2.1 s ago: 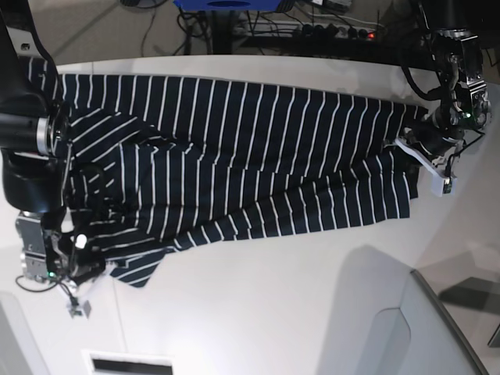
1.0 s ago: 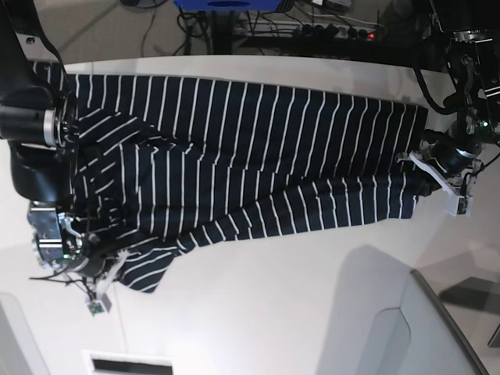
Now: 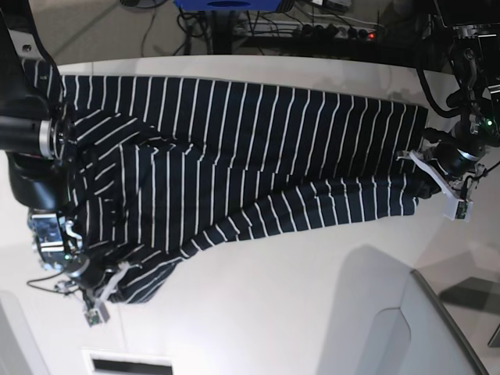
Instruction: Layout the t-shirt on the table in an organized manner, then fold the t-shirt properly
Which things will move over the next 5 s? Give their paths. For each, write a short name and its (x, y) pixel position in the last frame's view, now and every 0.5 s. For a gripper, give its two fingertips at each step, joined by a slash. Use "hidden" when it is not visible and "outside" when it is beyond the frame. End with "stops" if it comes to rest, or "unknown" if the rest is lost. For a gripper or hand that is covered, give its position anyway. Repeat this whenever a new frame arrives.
navy white-striped t-shirt: (215, 162) (215, 160) (216, 158) (217, 154) (219, 150) (220, 146) (222, 144) (224, 143) stops
robot's left gripper: (417, 191)/(416, 191) (414, 179)/(413, 179) (417, 172)/(416, 172) (423, 184)/(421, 184) (423, 181)/(421, 181) (431, 196)/(429, 196) (430, 184)/(428, 184) (434, 194)/(433, 194) (430, 184)/(429, 184) (429, 182)/(428, 182) (429, 177)/(428, 177)
robot's right gripper: (124, 304)/(123, 304) (123, 266)/(123, 266) (115, 262)/(115, 262) (103, 245)/(103, 246) (94, 217)/(94, 217) (93, 207)/(92, 207) (96, 179)/(95, 179) (94, 166)/(93, 166) (104, 152)/(103, 153) (114, 145)/(113, 145) (122, 135)/(121, 135)

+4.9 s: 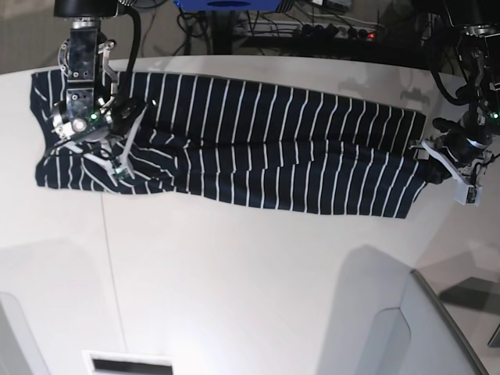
navy white-striped t-shirt: (226, 141) (226, 141) (226, 141) (226, 141) (225, 141) (237, 142) (256, 144) (230, 141) (222, 140) stops
robot's left gripper: (429, 177)/(427, 177) (429, 175)/(427, 175) (444, 172)/(411, 169) (458, 153)/(422, 156) (422, 149)/(390, 153) (404, 154)/(402, 155) (427, 166)/(425, 166) (341, 153)/(339, 152) (303, 152)/(301, 151) (282, 148)/(279, 147) (283, 149)/(278, 147)
robot's right gripper: (124, 138)/(124, 138) (117, 135)/(116, 136) (124, 149)/(83, 165) (130, 152)/(84, 170) (131, 153)/(85, 171) (131, 153)/(85, 171) (132, 147)/(86, 166) (131, 148)/(86, 167) (131, 150)/(85, 168) (131, 150)/(85, 168) (131, 154)/(85, 172)

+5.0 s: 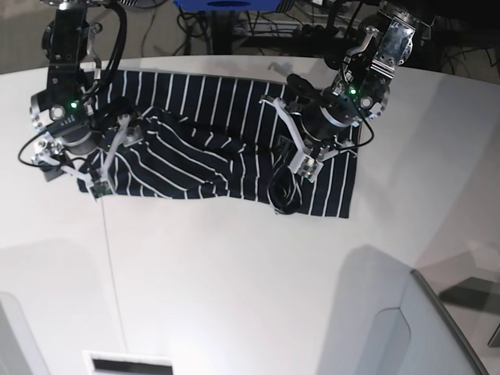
navy white-striped t-shirt: (220, 140) (221, 140) (221, 140) (221, 140) (221, 140) (221, 140) (221, 140) (220, 139) (195, 148) (211, 156) (222, 158)
robot's left gripper: (283, 149)/(278, 147) (268, 154)/(240, 131) (283, 172)/(252, 149) (407, 162)/(406, 162) (401, 150)/(400, 150) (362, 155)/(362, 155) (352, 155)/(351, 155) (342, 156)/(341, 156) (320, 160)/(319, 160) (285, 164)/(284, 163) (291, 164)/(290, 164)
robot's right gripper: (131, 154)/(85, 172) (131, 154)/(85, 172) (125, 160)/(78, 173) (79, 170)/(52, 155) (111, 146)/(85, 132) (134, 159)/(106, 148) (149, 156)/(122, 146) (141, 148)/(130, 144) (108, 161)/(106, 160) (141, 180)/(139, 179) (208, 194)/(205, 193)

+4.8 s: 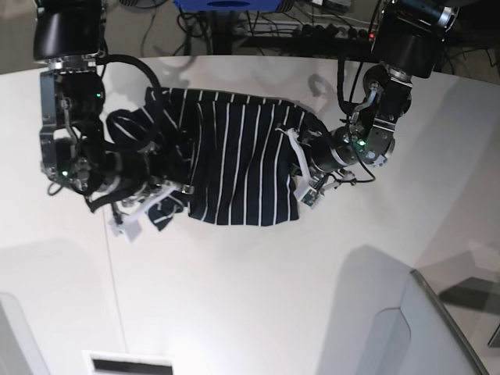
navy white-striped t-shirt: (219, 158) (228, 158) (234, 158) (241, 157) (246, 156) (248, 155) stops
robot's left gripper: (286, 166)/(285, 165) (296, 164)/(295, 164) (319, 171)/(319, 170) (426, 137)/(426, 136) (428, 134)/(427, 134) (427, 134)/(426, 133) (431, 132)/(430, 131) (432, 138)/(431, 138) (458, 130)/(457, 129) (426, 118)/(425, 117) (438, 126)/(437, 126)
robot's right gripper: (184, 186)/(182, 186) (224, 180)/(221, 180) (236, 188)/(233, 187) (227, 192)/(224, 191) (253, 178)/(250, 178) (259, 173)/(241, 173) (299, 160)/(268, 166) (334, 144)/(306, 160) (265, 182)/(250, 186) (241, 161)/(240, 162) (253, 139)/(252, 139)

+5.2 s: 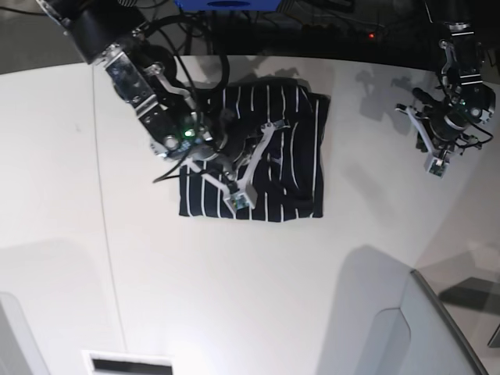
robot's left gripper: (422, 144)/(422, 143) (405, 171)/(386, 164) (353, 159)/(315, 148) (325, 152)/(290, 147) (300, 154)/(271, 149) (308, 162)/(304, 160) (309, 183)/(307, 178) (254, 189)/(254, 183) (251, 188)/(251, 183) (256, 221)/(253, 184) (251, 289)/(247, 241)
robot's right gripper: (262, 154)/(261, 154) (149, 182)/(149, 182) (142, 176)/(142, 176) (143, 176)/(142, 176) (133, 176)/(133, 176) (117, 177)/(116, 176) (109, 174)/(108, 174) (77, 164)/(77, 164) (82, 156)/(82, 155) stops

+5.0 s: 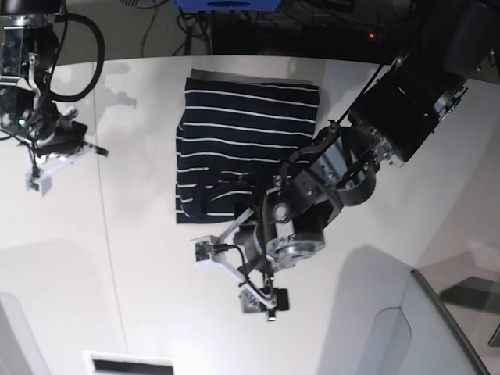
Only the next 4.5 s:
robot's left gripper: (251, 289)/(247, 241) (284, 141)/(283, 140) (294, 118)/(293, 117) (295, 117)/(294, 116) (284, 121)/(283, 120) (351, 118)/(350, 117) (358, 4)/(357, 4) outside (331, 6)/(330, 6) (309, 11)/(308, 11)
robot's right gripper: (84, 157)/(84, 156) (185, 143)/(185, 143) (221, 130)/(220, 130) (227, 135)/(226, 135) (209, 137)/(209, 137) (156, 119)/(156, 119) (87, 22)/(87, 22) outside (138, 2)/(137, 2) (131, 9)/(130, 10)

